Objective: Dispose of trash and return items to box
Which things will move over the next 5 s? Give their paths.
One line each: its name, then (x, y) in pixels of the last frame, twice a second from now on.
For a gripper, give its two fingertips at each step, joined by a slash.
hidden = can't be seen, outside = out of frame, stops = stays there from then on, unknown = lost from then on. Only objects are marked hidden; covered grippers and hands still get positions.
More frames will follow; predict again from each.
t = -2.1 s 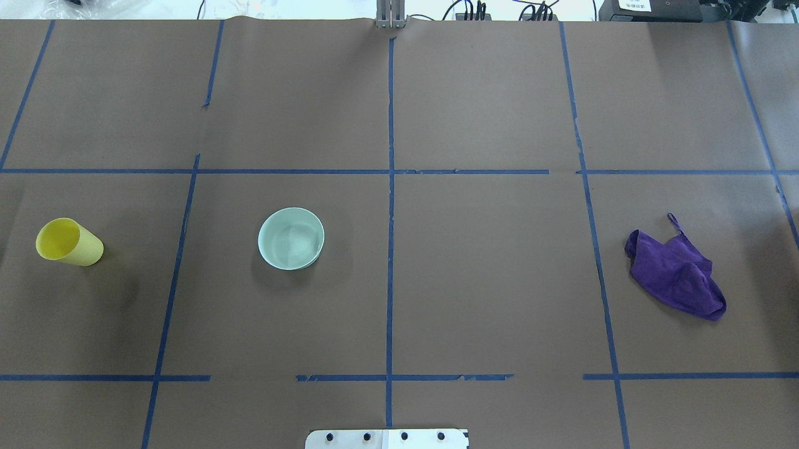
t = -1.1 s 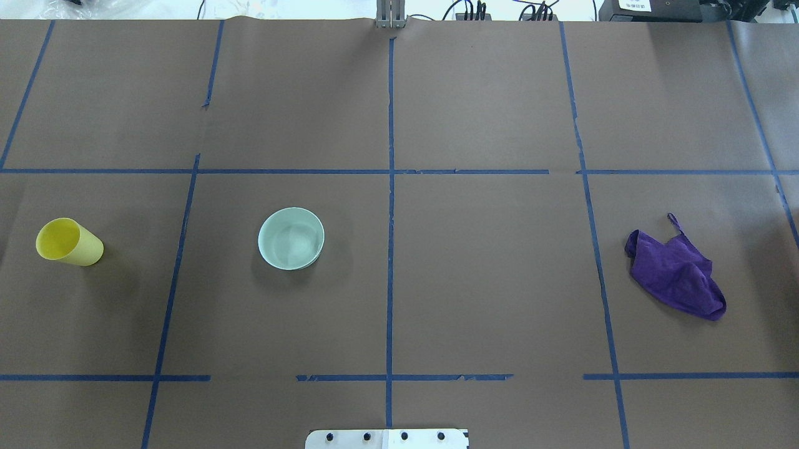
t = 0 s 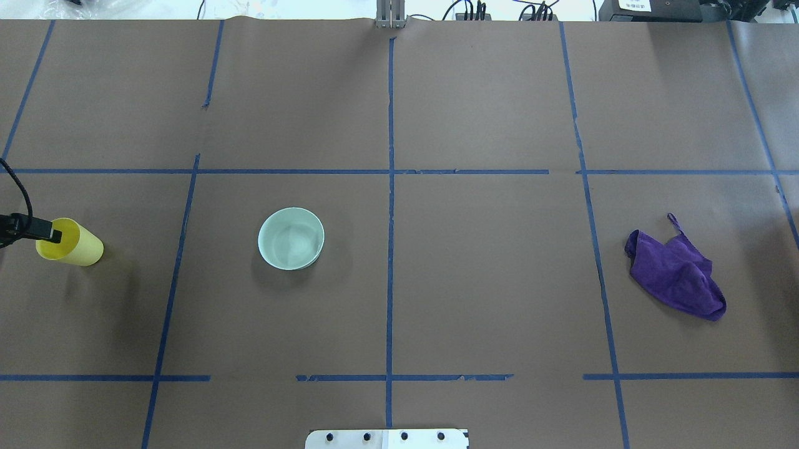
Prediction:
yellow cup: (70, 242) (70, 242) (54, 221) (35, 197) (25, 183) hidden hidden hidden hidden hidden hidden
purple cloth: (675, 272) (675, 272) (675, 272) (675, 272) (675, 272) (675, 272) (675, 272) (675, 272) (680, 270) (695, 264) (710, 259)
left gripper: (61, 234)/(57, 241) (70, 241)/(65, 248) (49, 220)/(44, 227) (23, 196)/(19, 204) (9, 182)/(5, 191) outside outside outside outside outside outside
right gripper: outside outside outside outside outside (746, 203)/(749, 212) (699, 246)/(699, 257) (676, 273)/(673, 285) (683, 279)/(682, 291) (703, 266)/(703, 277) (724, 253)/(724, 262)

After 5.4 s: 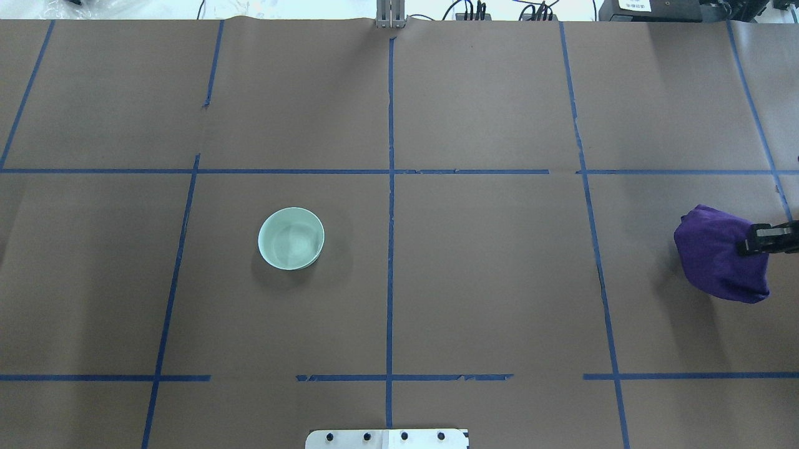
purple cloth: (722, 254) (770, 226) (788, 195) (794, 180) hidden hidden hidden hidden hidden hidden hidden
left gripper: outside outside outside outside outside outside outside outside (114, 178)/(109, 186) (161, 192)/(154, 200) (224, 211)/(215, 219)

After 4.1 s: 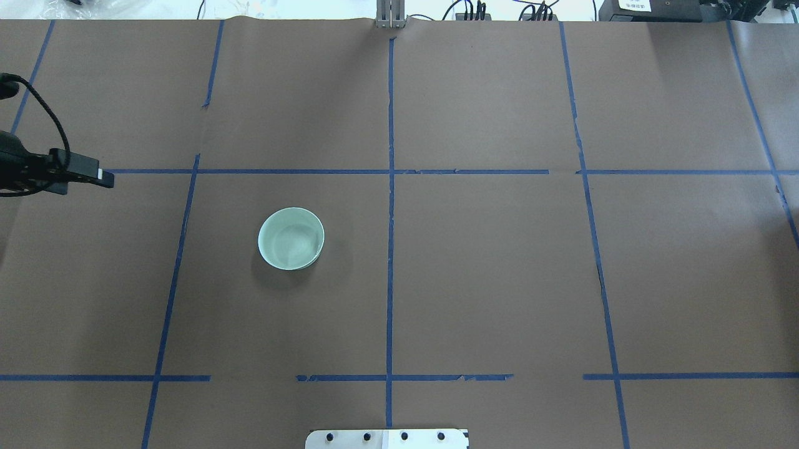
pale green bowl: (291, 238) (291, 238) (291, 238) (291, 238) (292, 238) (290, 227) (257, 198) (166, 168) (76, 138) (29, 122) hidden
left gripper: (114, 178)/(109, 186) (177, 197)/(169, 205) (240, 216)/(230, 224) (285, 230)/(275, 239) (280, 232)/(272, 240) (277, 219)/(270, 227) (262, 195)/(255, 203) outside outside outside outside

